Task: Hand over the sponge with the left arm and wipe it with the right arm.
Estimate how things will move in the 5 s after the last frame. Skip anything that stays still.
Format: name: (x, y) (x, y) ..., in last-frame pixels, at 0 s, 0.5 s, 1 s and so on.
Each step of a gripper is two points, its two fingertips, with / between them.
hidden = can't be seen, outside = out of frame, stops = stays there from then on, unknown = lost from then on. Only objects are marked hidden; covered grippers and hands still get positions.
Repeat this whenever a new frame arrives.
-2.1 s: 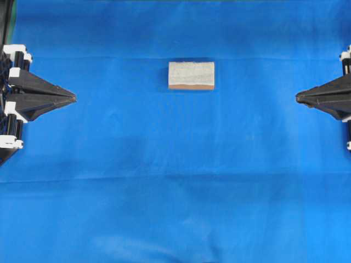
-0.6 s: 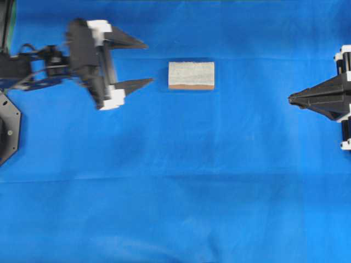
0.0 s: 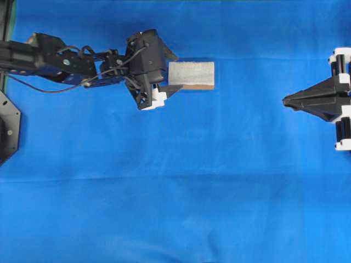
grey and orange sponge: (191, 76) (191, 76) (189, 75) (191, 95) (191, 110) (191, 121) (191, 121) (191, 120) (189, 120) (187, 119) (187, 118)
robot's left gripper: (179, 56)/(185, 92) (183, 59)/(189, 93) (181, 68)/(184, 84) (183, 82)/(186, 100) (183, 109)/(185, 128) (183, 109)/(185, 128) (182, 109)/(185, 128) (183, 109)/(185, 128) (182, 110)/(184, 127) (183, 108)/(184, 129) (151, 97)/(152, 133)
robot's right gripper: (289, 109)/(288, 97) (287, 102)/(287, 90) (286, 102)/(286, 90) (281, 97)/(281, 85) (274, 97)/(275, 86) (242, 117)/(242, 105) (206, 139)/(206, 98) (200, 139)/(201, 100) (196, 139)/(197, 103) (196, 129)/(197, 112) (198, 129)/(199, 112)

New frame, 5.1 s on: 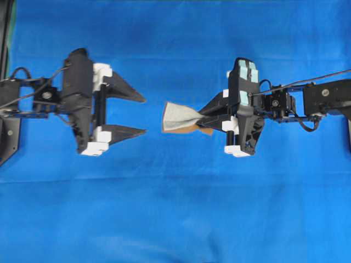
grey and orange sponge: (187, 118) (189, 124) (188, 129) (190, 106) (189, 101) (185, 123) (185, 138) (188, 100) (188, 92) (185, 140) (187, 142)
robot's right gripper: (198, 129)/(199, 112) (198, 133)/(199, 117) (196, 139)/(196, 124) (197, 112)/(200, 99) (200, 97)/(203, 83) (196, 150)/(197, 135) (196, 159)/(197, 144) (198, 99)/(202, 86) (197, 108)/(201, 94) (198, 170)/(198, 155) (198, 163)/(199, 148)

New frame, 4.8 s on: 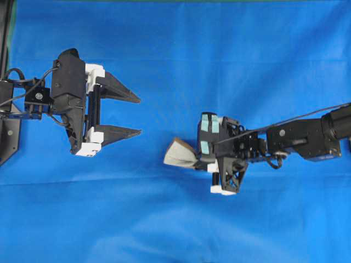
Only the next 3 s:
grey and orange sponge: (185, 155) (190, 121) (190, 117) stops
robot's right gripper: (199, 176)/(199, 161) (200, 128)/(203, 114) (200, 122)/(203, 108) (199, 132)/(205, 102) (198, 131)/(203, 97) (205, 123)/(209, 85) (211, 121)/(215, 82)

